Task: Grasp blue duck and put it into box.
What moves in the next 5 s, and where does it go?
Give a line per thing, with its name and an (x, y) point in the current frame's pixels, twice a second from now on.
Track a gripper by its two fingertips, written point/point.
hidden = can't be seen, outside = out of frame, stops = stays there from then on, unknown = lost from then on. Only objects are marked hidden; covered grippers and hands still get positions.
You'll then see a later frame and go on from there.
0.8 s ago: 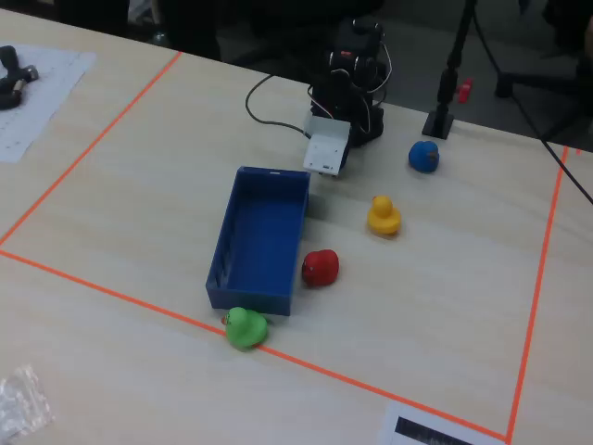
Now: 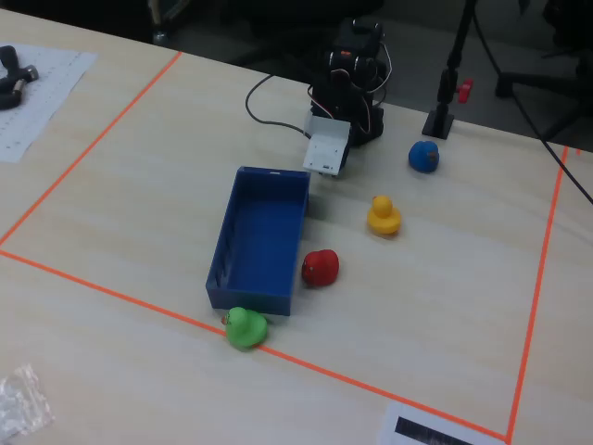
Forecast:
blue rubber duck: (423, 157) (423, 157) (423, 157) (423, 157) (423, 157) (423, 157) (423, 157) (423, 157) (423, 157) hidden (398, 158)
gripper: (324, 175)/(329, 176) (324, 175)/(329, 176) (324, 175)/(329, 176) (324, 175)/(329, 176) (326, 175)/(326, 175) (377, 145)/(390, 144) (431, 132)/(453, 127) (419, 153)/(441, 149) (410, 155)/(432, 152) (404, 161)/(422, 160) (390, 157)/(397, 156)

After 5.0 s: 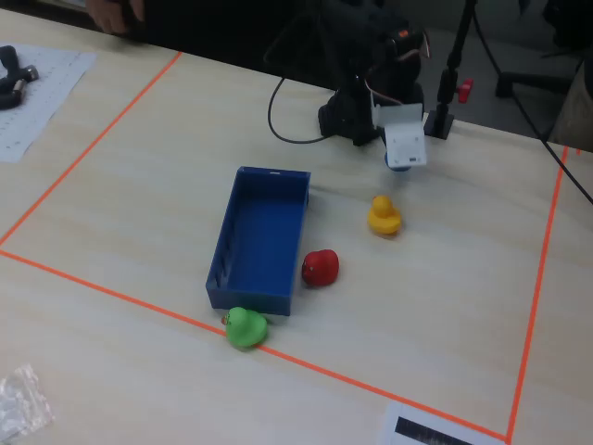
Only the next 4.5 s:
blue rubber duck: (398, 158) (317, 150) (285, 192) (253, 234) (250, 251) (253, 258) stops
gripper: (390, 157)/(397, 156) (292, 145)/(298, 146) (243, 210)/(248, 213) (244, 240)/(249, 242) (252, 237)/(268, 244) (235, 227)/(251, 236) (275, 163)/(275, 163) (314, 170)/(314, 170) (319, 174)/(320, 174) (320, 174)/(320, 174)

